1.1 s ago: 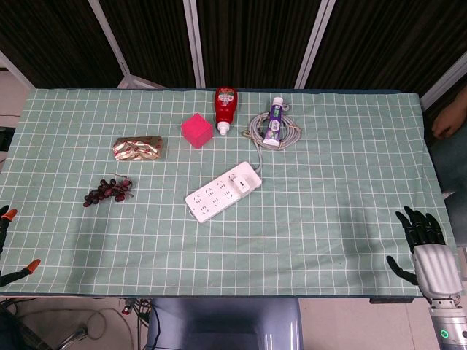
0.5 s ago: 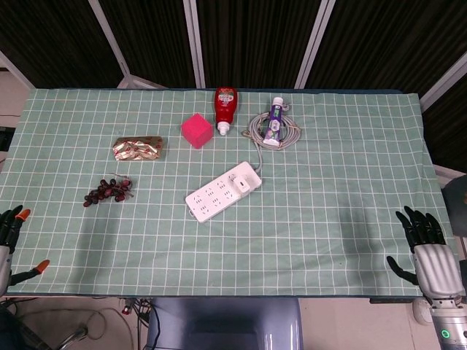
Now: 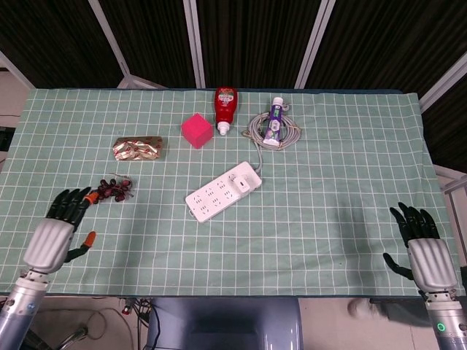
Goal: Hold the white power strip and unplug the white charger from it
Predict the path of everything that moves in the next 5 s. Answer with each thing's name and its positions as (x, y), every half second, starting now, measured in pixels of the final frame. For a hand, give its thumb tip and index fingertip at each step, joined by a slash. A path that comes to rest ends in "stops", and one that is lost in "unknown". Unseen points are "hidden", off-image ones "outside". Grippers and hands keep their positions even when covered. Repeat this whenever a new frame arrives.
left robot hand: (93, 233)/(96, 194) (158, 221)/(174, 191) (184, 227)/(201, 200) (193, 232)/(209, 209) (196, 233)/(212, 210) stops
right robot hand: (385, 254)/(391, 209) (365, 240)/(363, 193) (340, 222)/(332, 176) (314, 210)/(301, 166) (285, 198)/(270, 164) (257, 190)/(244, 167) (243, 189)/(229, 172) (238, 190)/(224, 175) (240, 190)/(229, 174) (242, 190)/(232, 174) (242, 190)/(233, 174)

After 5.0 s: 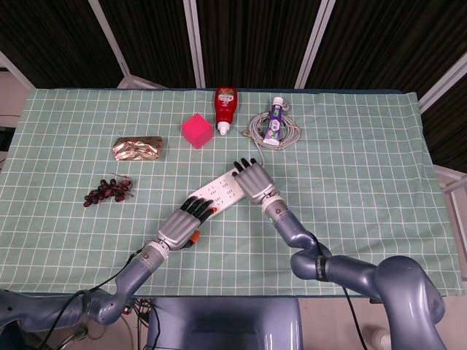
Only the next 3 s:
white charger: hidden hidden hidden hidden hidden (299, 195) (320, 209)
left robot hand: (198, 233)/(215, 209) (198, 233)/(216, 210) (198, 234)/(216, 211) (197, 224)/(213, 198) (189, 207)/(202, 176) (147, 208)/(154, 172) (120, 223)/(123, 183)
right robot hand: (242, 190)/(233, 174) (244, 190)/(234, 174) (244, 186)/(233, 170) (247, 182)/(236, 165) (258, 182)/(247, 163) (298, 199)/(290, 175) (318, 211)/(308, 182)

